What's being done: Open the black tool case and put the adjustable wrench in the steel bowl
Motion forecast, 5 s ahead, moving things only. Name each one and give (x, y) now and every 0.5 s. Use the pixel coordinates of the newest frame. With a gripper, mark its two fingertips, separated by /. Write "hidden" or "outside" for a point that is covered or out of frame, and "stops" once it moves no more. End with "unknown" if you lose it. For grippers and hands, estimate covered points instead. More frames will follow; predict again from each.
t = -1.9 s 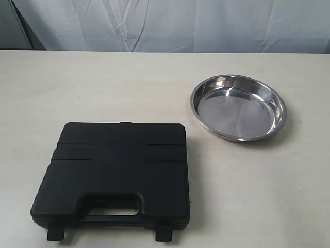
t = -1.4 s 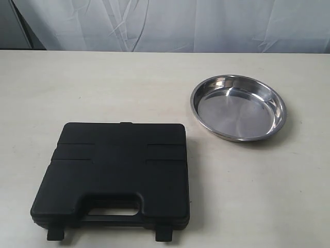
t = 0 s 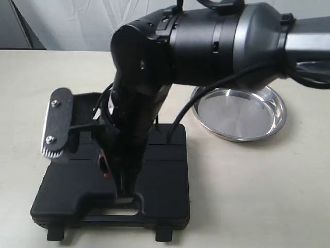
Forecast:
black tool case: (113, 176) (113, 176) (113, 176) (113, 176) (113, 176) (112, 176) (111, 174) (109, 163) (106, 149) (106, 136) (106, 127)
robot's right gripper: (110, 178)/(110, 151) (102, 218)/(100, 190) (105, 236)/(104, 209) (108, 242)/(108, 216) (110, 234)/(110, 221) (107, 230)/(107, 216) (105, 210)/(105, 196) (108, 174)/(108, 162) (101, 140)/(101, 130) (100, 113)/(100, 104) (100, 82)/(100, 74)

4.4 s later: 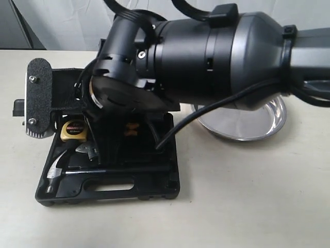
black tool case: (106, 137) (106, 128) (110, 120) (115, 112) (117, 119) (118, 127) stops
adjustable wrench with black handle: (120, 150) (120, 150) (122, 148) (126, 146) stops
robot's right gripper: (99, 116)/(99, 107) (99, 90)/(99, 82) (111, 56)/(111, 48) (119, 39)/(119, 35) (144, 48)/(151, 22) (175, 51)/(176, 50) (144, 135)/(144, 135) (62, 123)/(62, 123) (85, 41)/(86, 41) (159, 66)/(160, 66) (167, 131)/(167, 131)

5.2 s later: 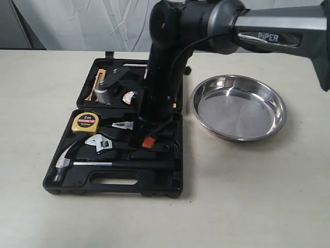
adjustable wrench with black handle: (126, 146) (126, 146) (126, 146) (126, 146) (126, 146) (126, 146) (126, 145) (124, 138) (119, 125) (129, 117) (178, 97)
robot's right gripper: (144, 148)/(144, 148) (78, 129)/(79, 128) (111, 100)/(113, 98) (126, 141)/(131, 125) (122, 155)/(124, 137) (125, 156)/(126, 138) (125, 155)/(126, 144) (123, 146)/(124, 135) (111, 134)/(113, 123) (115, 128)/(118, 117) (169, 98)/(173, 90)

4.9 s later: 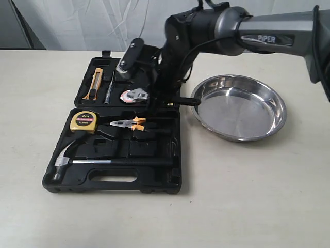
adjustable wrench with black handle: (162, 99) (241, 90) (238, 112) stops
robot's right gripper: (153, 105)/(157, 96) (229, 91)/(235, 85) (233, 95)/(243, 86) (234, 82)/(234, 82) (271, 82)/(271, 82) (281, 69)/(282, 69) outside outside outside outside outside

